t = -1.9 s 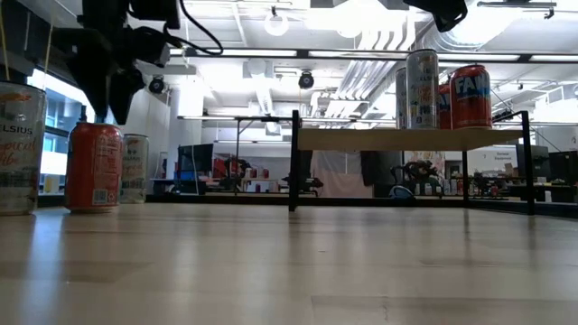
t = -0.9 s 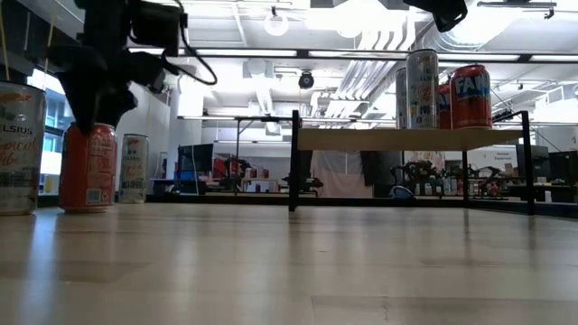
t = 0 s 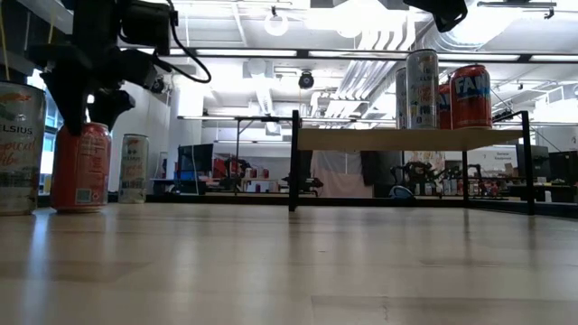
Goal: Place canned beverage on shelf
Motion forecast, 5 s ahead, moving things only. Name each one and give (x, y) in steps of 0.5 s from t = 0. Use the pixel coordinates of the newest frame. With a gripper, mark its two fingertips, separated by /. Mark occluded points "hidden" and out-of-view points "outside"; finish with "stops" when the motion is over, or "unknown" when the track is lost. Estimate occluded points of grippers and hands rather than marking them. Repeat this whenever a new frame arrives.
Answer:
orange Fanta can: (81, 167) (93, 166) (100, 167) (108, 167) (109, 169) (109, 169) (109, 169) (109, 168) (134, 142) (192, 77) (252, 27)
robot's left gripper: (98, 143)/(73, 134) (106, 141)/(81, 137) (113, 141)/(93, 138) (120, 142)/(105, 136) (120, 142)/(104, 136) (116, 142)/(99, 136) (110, 154)/(88, 150) (119, 154)/(99, 151) (130, 142)/(118, 137) (178, 68)/(185, 51) (240, 27)/(258, 3)

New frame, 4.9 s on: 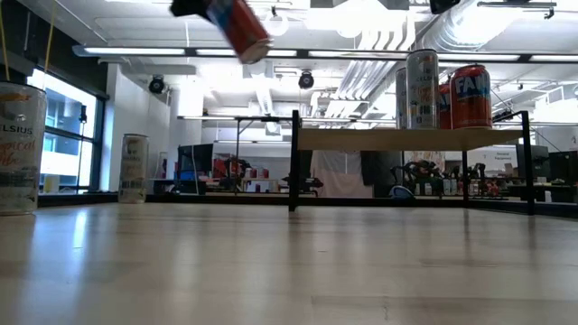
orange Fanta can: (238, 25) (305, 32) (331, 42) (325, 43) (326, 41) (331, 36) (333, 29) (335, 29) (338, 45) (340, 60) (345, 67)
robot's left gripper: (225, 28)/(242, 5) (287, 39)/(309, 17) (312, 48)/(332, 24) (300, 52)/(322, 30) (306, 47)/(327, 24) (310, 43)/(332, 19) (311, 41)/(334, 14) (309, 30)/(329, 1) (297, 10)/outside outside outside
robot's right gripper: outside (467, 15)/(442, 48) (516, 48)/(487, 84) outside outside (321, 33)/(337, 27) (322, 35)/(335, 31) (324, 19)/(339, 15) (329, 31)/(346, 27) (326, 56)/(350, 53) (327, 52)/(357, 56)

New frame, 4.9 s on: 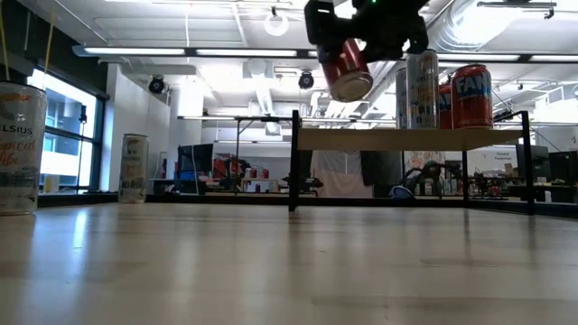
orange Fanta can: (344, 67) (350, 66) (353, 78) (353, 97) (353, 97) (352, 97) (351, 97) (350, 97) (349, 97) stops
robot's left gripper: outside outside outside (235, 5)/outside (236, 1)/outside (236, 2)/outside (236, 1)/outside (234, 4)/outside stops
robot's right gripper: (324, 57)/(354, 60) (332, 58)/(362, 58) (338, 70)/(368, 69) (335, 91)/(364, 90) (333, 98)/(362, 98) (333, 96)/(364, 96) (333, 95)/(364, 95) (331, 94)/(362, 94) (330, 98)/(362, 97) stops

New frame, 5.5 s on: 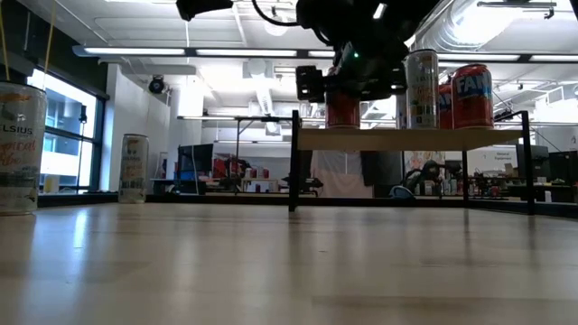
orange Fanta can: (342, 97) (339, 97) (336, 97) (334, 97) (335, 97) (338, 98) (342, 99) (349, 100) (355, 100) (358, 101) (360, 102)
robot's left gripper: (233, 7)/outside (233, 7)/outside (224, 1)/outside (219, 2)/outside (219, 2)/outside (219, 3)/outside (219, 3)/outside stops
robot's right gripper: (321, 99)/(358, 98) (316, 86)/(356, 85) (308, 61)/(346, 60) (312, 59)/(342, 57) (321, 67)/(338, 63) (335, 71)/(349, 65) (322, 58)/(336, 54) (334, 77)/(345, 66) (347, 82)/(358, 70) stops

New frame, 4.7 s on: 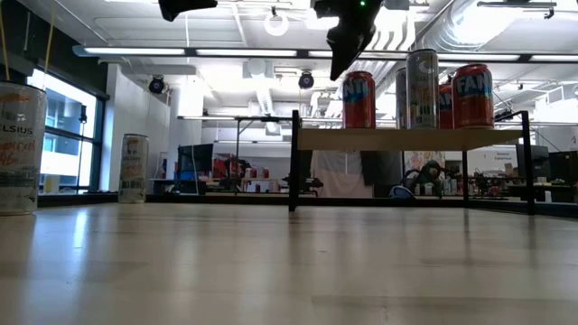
orange Fanta can: (359, 101) (361, 102) (368, 104) (369, 104) (370, 105) stops
robot's right gripper: (334, 78)/(345, 69) (350, 84)/(359, 72) (364, 86)/(370, 70) (357, 86)/(364, 71) (367, 89)/(373, 74) (355, 68)/(362, 53) (355, 59)/(365, 52) (363, 71)/(373, 65) (369, 76)/(378, 69) (378, 78)/(385, 68) (369, 74)/(377, 61)

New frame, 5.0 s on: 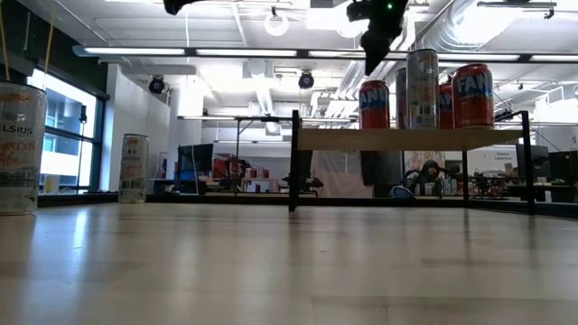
robot's right gripper: (369, 74)/(377, 61) (365, 87)/(375, 78) (359, 83)/(368, 75) (358, 65)/(365, 61) (364, 72)/(374, 69) (359, 73)/(369, 73) (361, 82)/(372, 78) (356, 79)/(370, 75) (357, 86)/(371, 79) (353, 79)/(367, 73) (376, 46)/(383, 45)

